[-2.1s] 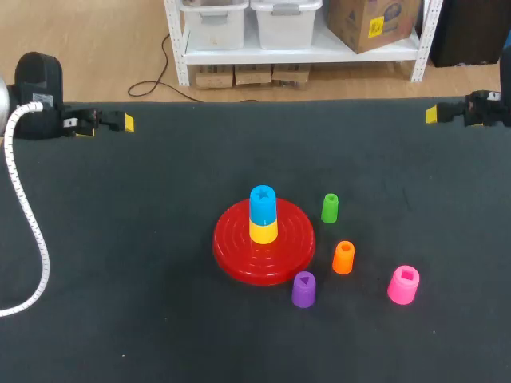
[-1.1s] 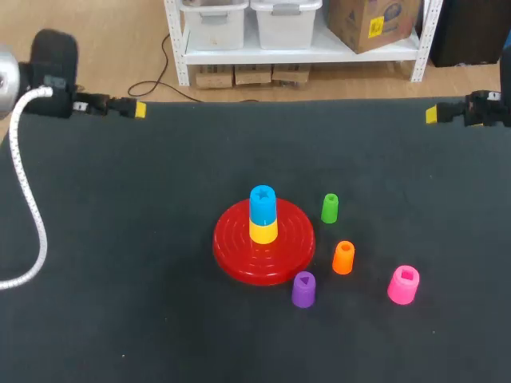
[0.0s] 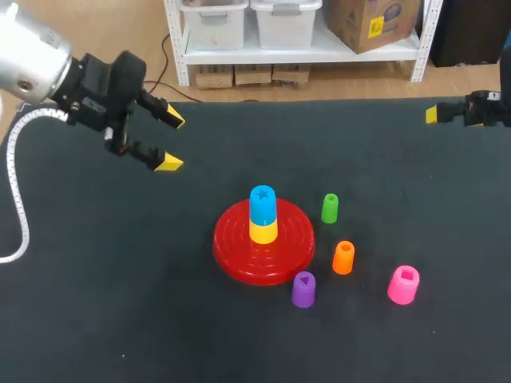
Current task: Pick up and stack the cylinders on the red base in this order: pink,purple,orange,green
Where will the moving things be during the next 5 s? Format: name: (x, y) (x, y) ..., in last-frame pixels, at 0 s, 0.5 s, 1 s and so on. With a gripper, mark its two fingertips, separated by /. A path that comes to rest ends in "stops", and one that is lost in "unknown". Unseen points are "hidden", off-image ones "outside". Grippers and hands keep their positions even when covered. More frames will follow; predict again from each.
robot's left gripper: (181, 126)/(179, 164) (190, 141)/(187, 177) (178, 144)/(178, 185) (165, 149)/(165, 191) stops
robot's right gripper: (430, 118)/(465, 121) (430, 118)/(465, 121) (430, 118)/(465, 121) (430, 118)/(465, 121) (430, 118)/(465, 121) (430, 118)/(465, 121) (430, 118)/(465, 121) (427, 118)/(462, 118) (405, 161)/(435, 140) (427, 224)/(452, 195) (414, 260)/(440, 222)

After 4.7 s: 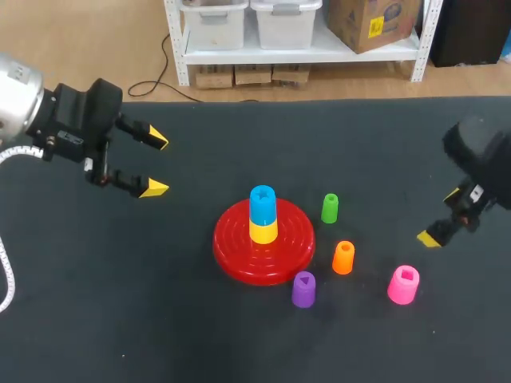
pink cylinder: (403, 285) (403, 285) (403, 285) (403, 285) (403, 285) (403, 285) (403, 285) (403, 285) (403, 285) (400, 276) (398, 250)
robot's right gripper: (425, 239)/(450, 205) (413, 275)/(441, 237) (420, 286)/(451, 248) (420, 287)/(452, 249) (418, 301)/(451, 263) (403, 301)/(439, 266) (397, 286)/(422, 264) (401, 284)/(419, 268) (400, 283)/(417, 268) (401, 280)/(415, 268) (398, 246)/(412, 234)

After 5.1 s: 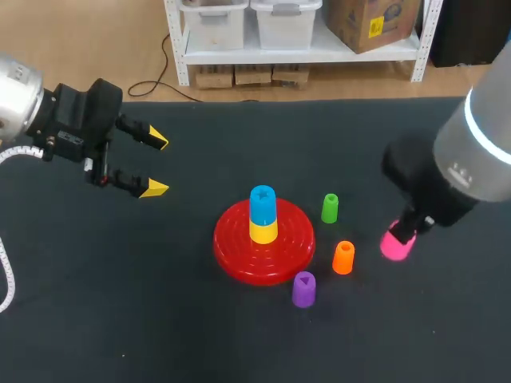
pink cylinder: (398, 240) (385, 206) (343, 201) (297, 205) (277, 197) (263, 186) (258, 181) (265, 184) stops
robot's right gripper: (399, 236)/(413, 223) (389, 199)/(404, 184) (344, 193)/(357, 176) (290, 202)/(305, 186) (254, 185)/(269, 171) (246, 172)/(261, 161) (250, 175)/(266, 163) (255, 176)/(271, 165) (260, 178)/(264, 175) (257, 175)/(261, 172) (258, 174)/(289, 151)

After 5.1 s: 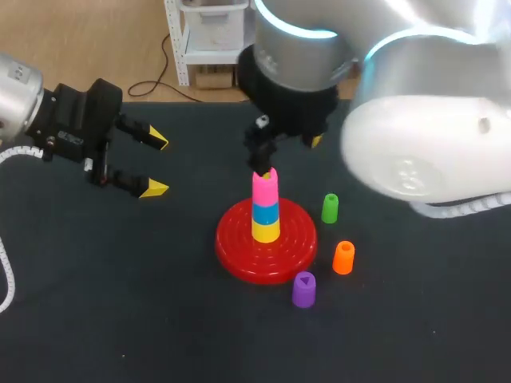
purple cylinder: (303, 290) (303, 290) (303, 290) (303, 290) (303, 290) (303, 290) (303, 290) (303, 290) (303, 290) (302, 280) (298, 236)
robot's right gripper: (266, 173)/(304, 146) (337, 198)/(380, 163) (369, 257)/(400, 215) (364, 278)/(387, 234) (337, 304)/(355, 254) (317, 321)/(331, 271) (302, 314)/(318, 265) (303, 297)/(314, 269) (301, 289)/(310, 269) (299, 278)/(306, 262) (298, 235)/(304, 218)

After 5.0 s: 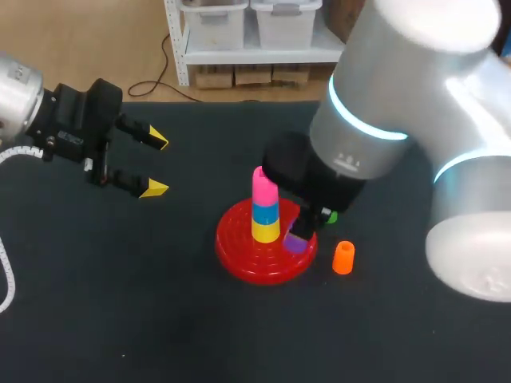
purple cylinder: (298, 236) (285, 194) (273, 177) (262, 165) stops
robot's right gripper: (298, 235)/(304, 218) (286, 190)/(293, 174) (269, 166)/(277, 151) (254, 161)/(263, 146) (255, 158)/(264, 144) (257, 162)/(267, 148) (255, 168)/(277, 134) (297, 175)/(322, 133) (327, 211)/(352, 170) (344, 243)/(372, 205) (342, 261)/(371, 224)

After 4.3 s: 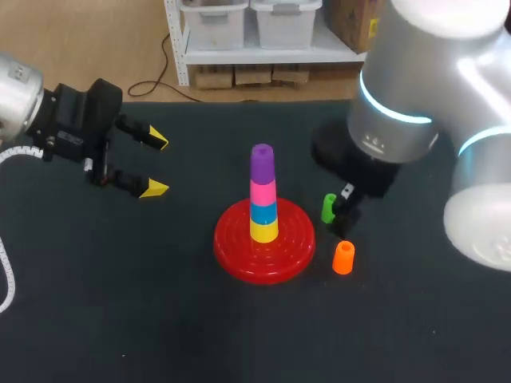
orange cylinder: (343, 258) (343, 258) (343, 258) (343, 258) (343, 257) (343, 246) (337, 196) (306, 146) (278, 139) (264, 138) (261, 136)
robot's right gripper: (339, 232)/(367, 193) (344, 254)/(374, 218) (331, 260)/(359, 227) (335, 255)/(350, 238) (338, 249)/(349, 238) (337, 243)/(346, 233) (335, 189)/(345, 179) (297, 133)/(307, 122) (271, 133)/(280, 121) (255, 130)/(264, 118) (254, 128)/(264, 116)

